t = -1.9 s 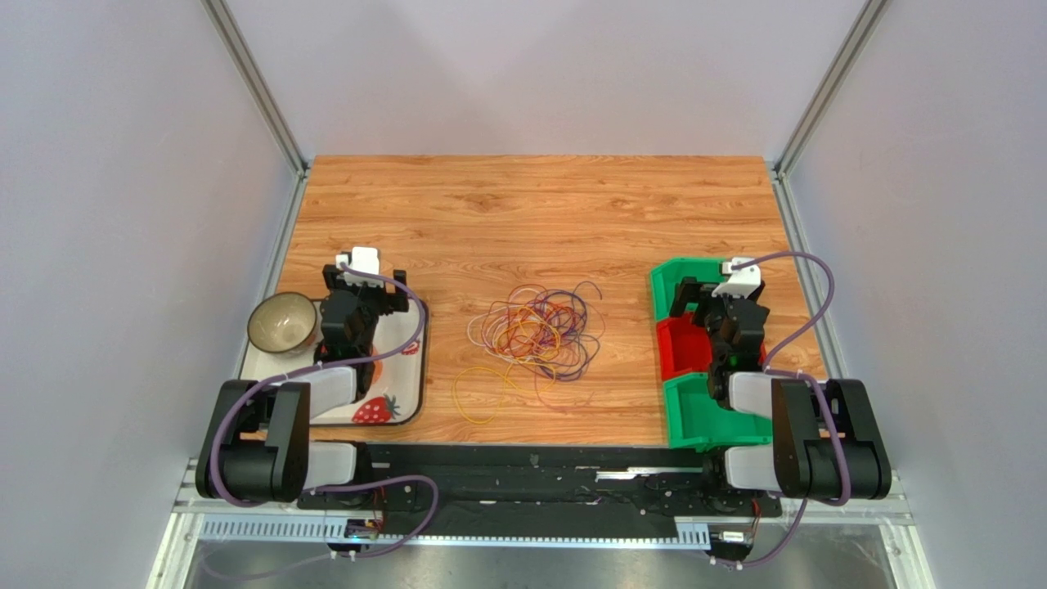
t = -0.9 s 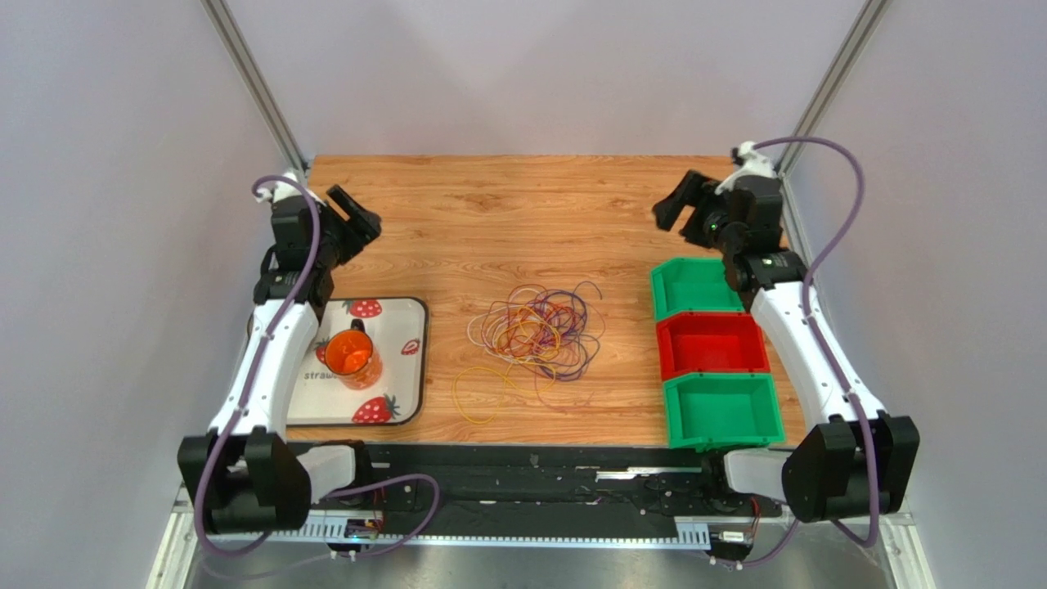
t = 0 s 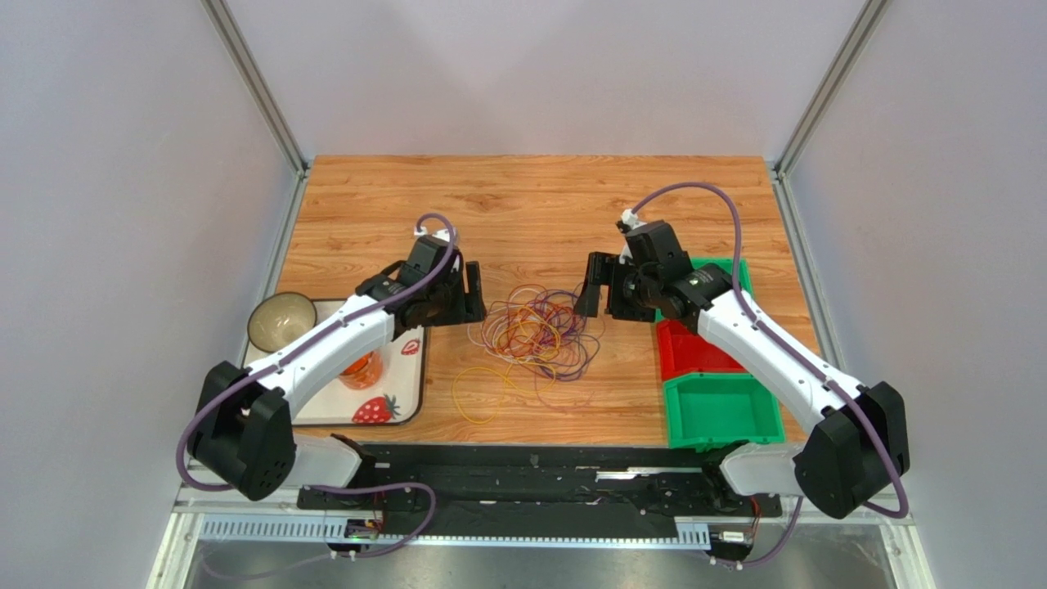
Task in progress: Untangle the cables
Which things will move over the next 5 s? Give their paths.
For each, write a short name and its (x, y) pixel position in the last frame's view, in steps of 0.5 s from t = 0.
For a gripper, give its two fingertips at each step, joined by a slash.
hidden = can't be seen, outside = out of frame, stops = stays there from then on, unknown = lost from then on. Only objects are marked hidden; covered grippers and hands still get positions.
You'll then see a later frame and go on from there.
red cable: (530, 326) (530, 326) (527, 285) (524, 250) (539, 317) (540, 317) (540, 317) (540, 317) (540, 317) (543, 309) (548, 293)
robot's left gripper: (450, 315)/(483, 312) (483, 320)/(489, 320) (498, 221)/(498, 221) (480, 169)/(480, 169) (526, 324)/(526, 324) (514, 325)/(537, 326) (476, 324)/(510, 328) (434, 330)/(471, 336) (421, 330)/(459, 336) (421, 330)/(458, 336) (409, 334)/(447, 341)
robot's right gripper: (576, 310)/(613, 314) (589, 326)/(626, 327) (593, 326)/(630, 327) (602, 320)/(640, 322) (604, 315)/(641, 316) (580, 323)/(616, 328) (577, 319)/(610, 323) (582, 311)/(600, 313) (582, 315)/(591, 316) (582, 317)/(582, 317) (582, 265)/(582, 265)

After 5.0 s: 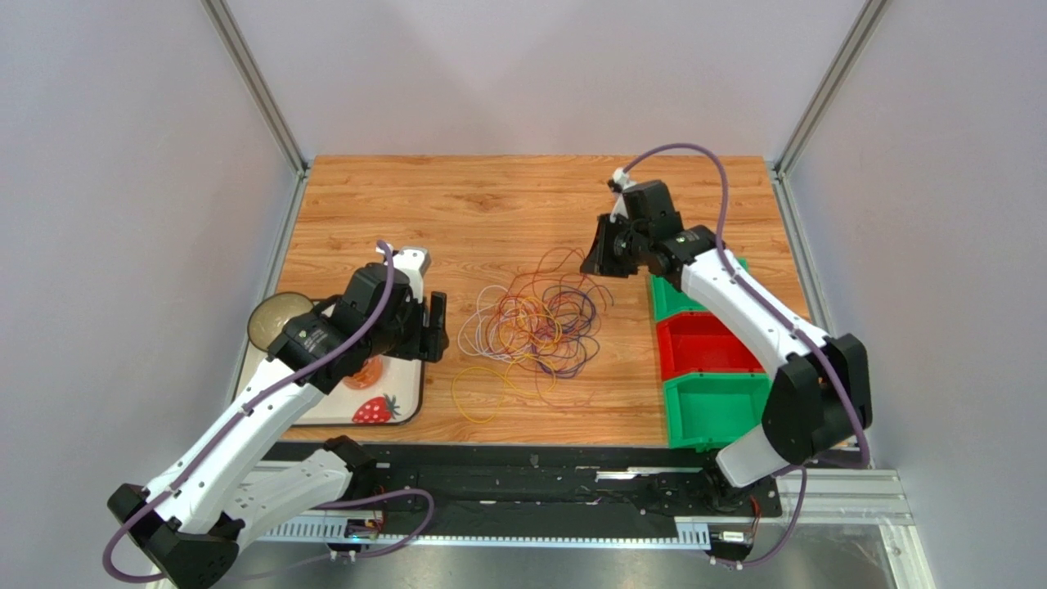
red cable: (548, 294) (557, 256) (580, 211) (632, 167) (678, 133) (706, 145) (746, 154) (759, 152) (750, 134) (755, 140) (751, 146)
robot's right gripper: (582, 270)/(582, 270) (594, 216)/(594, 216) (635, 139)/(635, 139) (721, 54)/(721, 54) outside outside (833, 60)/(833, 60) (866, 41)/(866, 41) outside outside (863, 23)/(863, 23)

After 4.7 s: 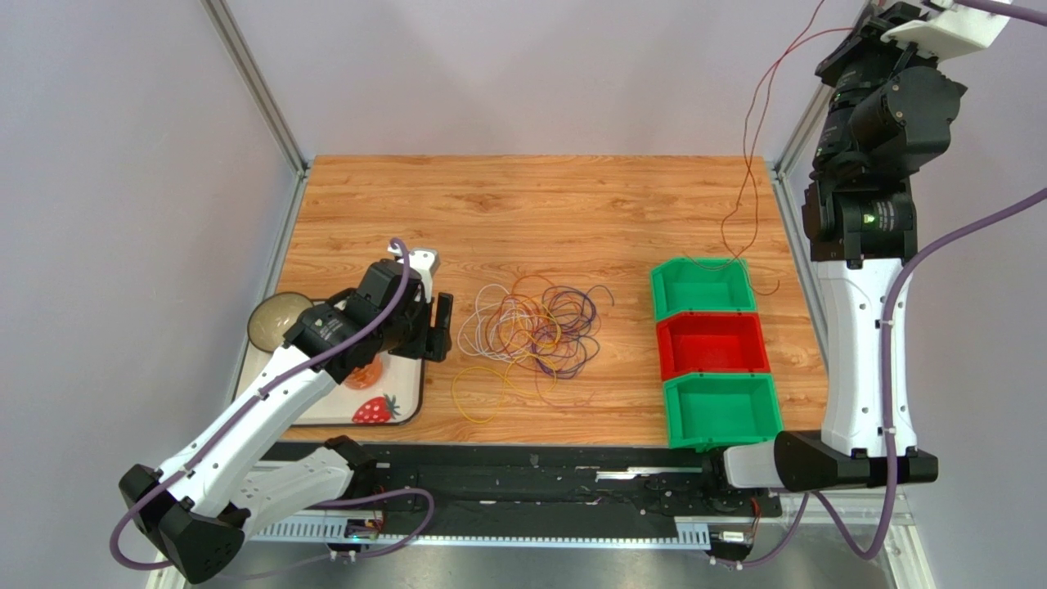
red cable: (759, 151) (743, 141) (759, 184) (753, 208) (727, 238) (702, 264) (705, 277) (702, 278) (698, 280) stops
robot's right gripper: (876, 9)/(876, 9) (849, 45)/(849, 45) (849, 112)/(849, 112) (848, 139)/(848, 139) (805, 170)/(805, 170) (772, 254)/(772, 254) (775, 292)/(775, 292) (759, 304)/(759, 304) (735, 295)/(735, 295) (730, 282)/(735, 287) (706, 254)/(724, 268)

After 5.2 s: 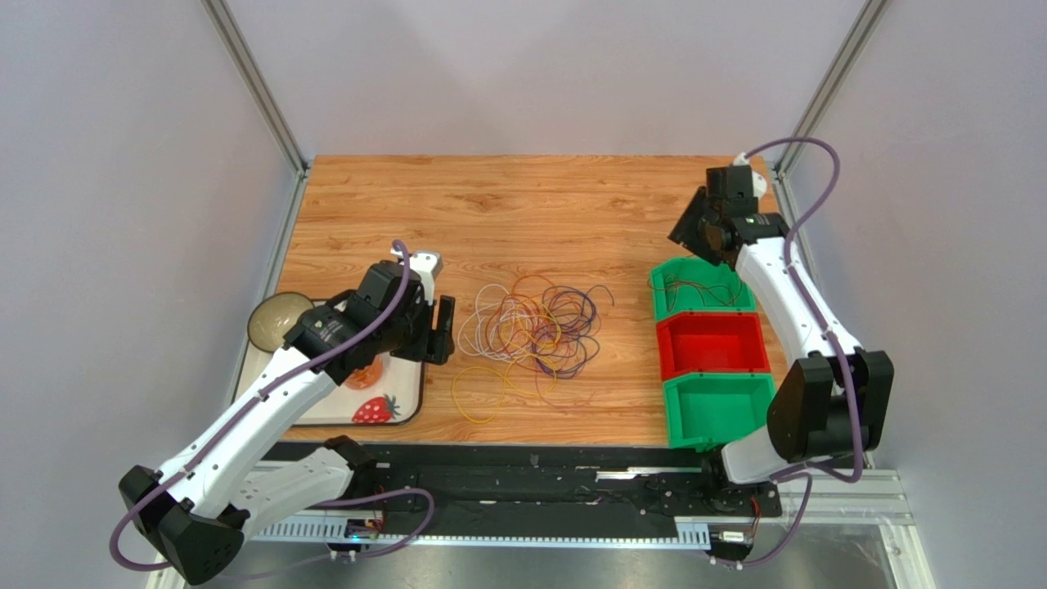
robot's left gripper: (418, 340)/(453, 348) (417, 340)/(453, 348) (418, 340)/(453, 348) (419, 340)/(453, 348) (419, 340)/(453, 348) (419, 340)/(453, 348) (426, 334)/(459, 339) (471, 335)/(496, 338) (487, 344)/(511, 351) (493, 337)/(510, 343) (497, 327)/(497, 327)
robot's right gripper: (677, 239)/(697, 251) (667, 272)/(672, 274) (689, 267)/(689, 267) (723, 284)/(723, 284) (712, 282)/(715, 283) (706, 247)/(726, 258) (606, 287)/(625, 292) (601, 304)/(619, 307) stops

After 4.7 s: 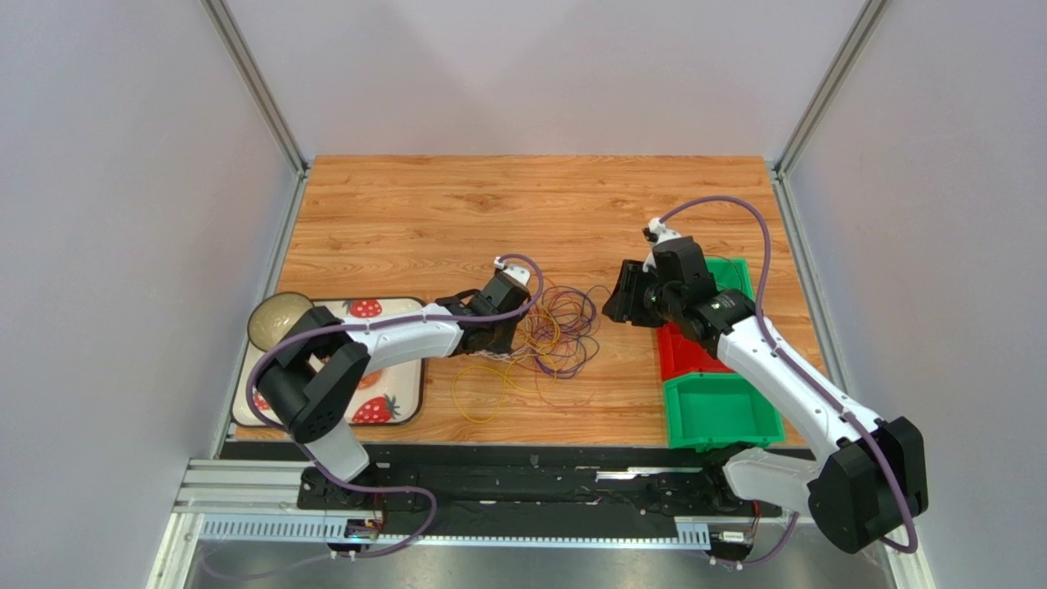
red-orange cable: (528, 317) (522, 283) (511, 235) (491, 291) (477, 337) (477, 350) stops
robot's left gripper: (501, 339)/(502, 340) (502, 277)/(502, 277) (462, 164)/(462, 164) (489, 279)/(489, 279) (484, 307)/(484, 307) (468, 332)/(470, 332) (427, 322)/(461, 317) (390, 325)/(427, 325) stops
robot's right gripper: (604, 311)/(621, 312) (603, 312)/(620, 314) (602, 306)/(619, 307) (594, 302)/(611, 301) (574, 318)/(591, 316) (551, 338)/(568, 336) (520, 324)/(538, 320) (500, 318)/(519, 313) (492, 310)/(510, 300) (492, 317)/(504, 301) (483, 342)/(492, 326)

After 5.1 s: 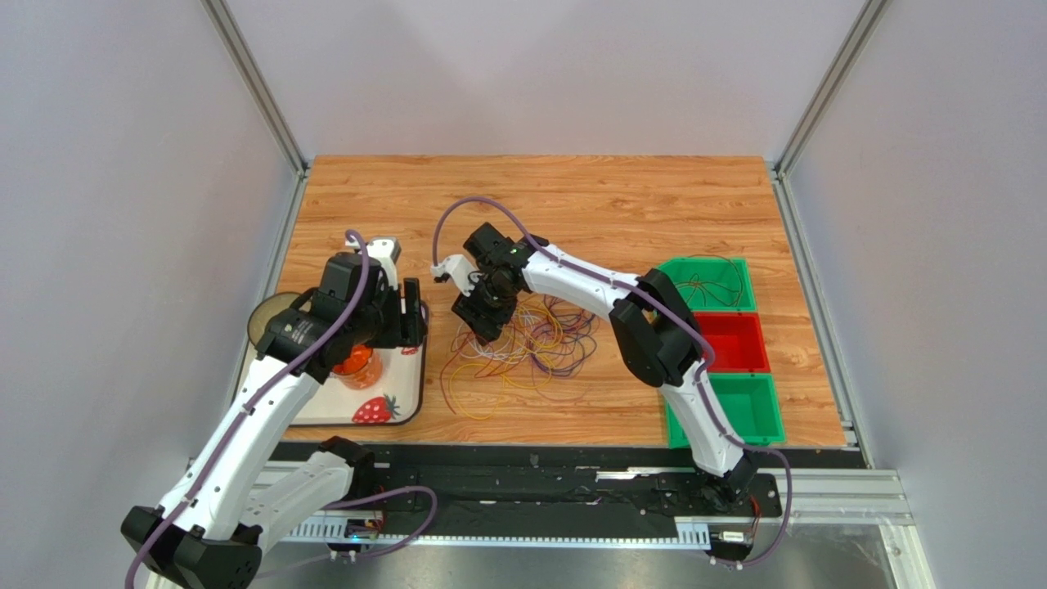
red-orange cable: (479, 350) (479, 350) (479, 350) (479, 350) (479, 352) (477, 354) (475, 356) (467, 348) (464, 323) (493, 288) (553, 221)
robot's right gripper: (484, 342)/(492, 326) (482, 337)/(491, 319) (470, 319)/(480, 300) (478, 322)/(489, 303) (487, 340)/(497, 323) (483, 348)/(491, 331) (489, 343)/(494, 333) (491, 336)/(491, 336) (488, 301)/(488, 301) (512, 265)/(512, 265) (599, 206)/(599, 206)

